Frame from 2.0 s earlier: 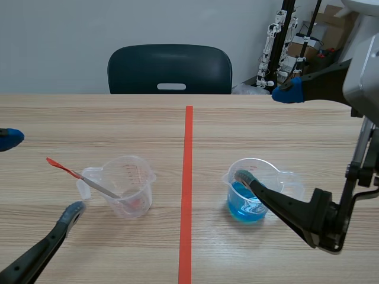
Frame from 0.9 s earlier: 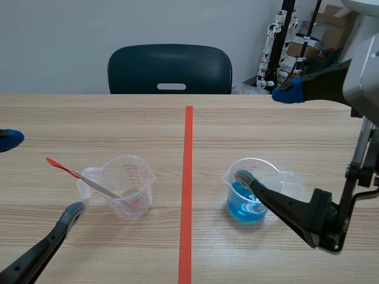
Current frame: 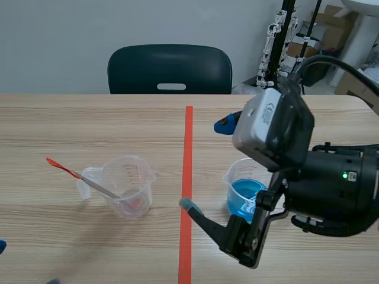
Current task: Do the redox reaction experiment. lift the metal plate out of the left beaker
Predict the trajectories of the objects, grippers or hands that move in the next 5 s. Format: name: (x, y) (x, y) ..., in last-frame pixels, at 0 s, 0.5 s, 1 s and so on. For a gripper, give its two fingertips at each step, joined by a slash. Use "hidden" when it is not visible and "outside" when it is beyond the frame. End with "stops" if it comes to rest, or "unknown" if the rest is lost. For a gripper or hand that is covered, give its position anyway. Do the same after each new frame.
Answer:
metal plate with red tag: (101, 188) (101, 188) (101, 188) (101, 188) (101, 188) (101, 188) (100, 188) (99, 189) (98, 190) (100, 187) (107, 178)
robot's left gripper: (3, 252)/(49, 283) (4, 271)/outside outside/(39, 283) (5, 242)/(57, 259) stops
robot's right gripper: (189, 198)/(221, 131) (150, 203)/(181, 138) (119, 210)/(149, 146) (95, 221)/(128, 159) (67, 210)/(109, 149) (79, 222)/(116, 164) (82, 205)/(108, 165) (79, 195)/(96, 169) (81, 193)/(89, 180) (89, 180)/(91, 177) (104, 163)/(105, 161)

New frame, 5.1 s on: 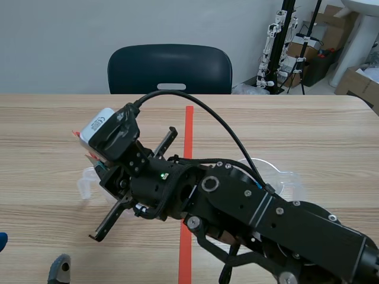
metal plate with red tag: (108, 177) (115, 173) (117, 169) (114, 154) (110, 133) (106, 111) (104, 95) (104, 83) (104, 73) stops
robot's right gripper: (105, 163)/(106, 162) (114, 158)/(115, 157) (116, 160)/(117, 159) (113, 137)/(114, 136) (109, 129)/(109, 129) (103, 91)/(103, 90) (103, 50)/(103, 50) (99, 31)/(99, 30) stops

